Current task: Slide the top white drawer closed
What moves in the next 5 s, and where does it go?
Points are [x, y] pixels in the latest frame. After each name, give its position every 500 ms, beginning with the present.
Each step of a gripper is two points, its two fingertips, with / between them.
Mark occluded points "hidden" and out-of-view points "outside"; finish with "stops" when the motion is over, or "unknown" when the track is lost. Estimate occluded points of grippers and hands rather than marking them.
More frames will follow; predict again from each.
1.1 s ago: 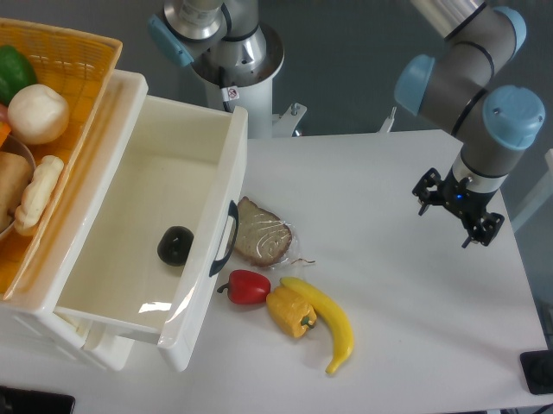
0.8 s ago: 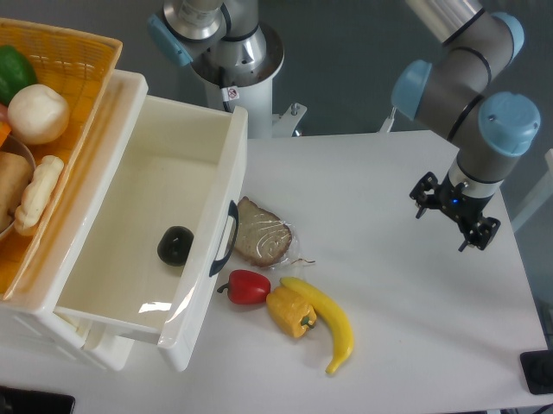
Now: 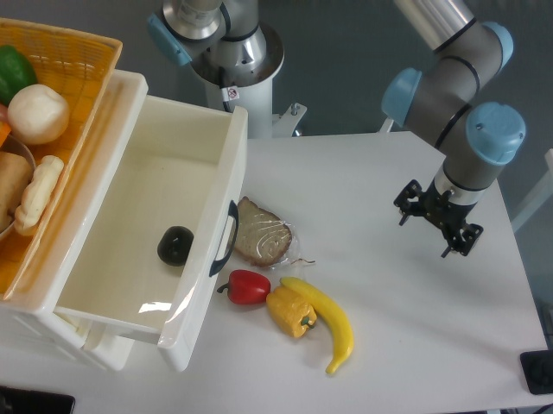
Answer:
white drawer with black handle: [156, 229] [156, 229] [156, 229] [156, 229] [156, 229] [156, 229] [153, 228] [142, 225] [128, 222] [108, 217] [84, 213]
dark round fruit: [175, 246] [175, 246] [175, 246] [175, 246] [175, 246] [175, 246] [173, 245] [161, 242] [145, 239] [134, 236] hidden
gripper: [442, 250]/[404, 221] [409, 267]/[370, 240] [349, 283]/[318, 265] [304, 256]/[304, 256] [266, 236]/[266, 236] [247, 241]/[247, 241] [238, 239]/[238, 239] [223, 236]/[223, 236] [209, 231]/[209, 231] [183, 226]/[183, 226] [155, 221]/[155, 221]

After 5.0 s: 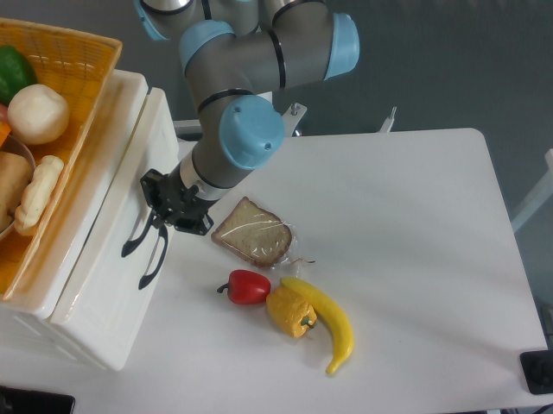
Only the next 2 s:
gripper: [155, 221]/[155, 221] [148, 220]/[148, 220] [220, 245]/[176, 213] [361, 263]/[314, 238] [442, 255]/[402, 224]

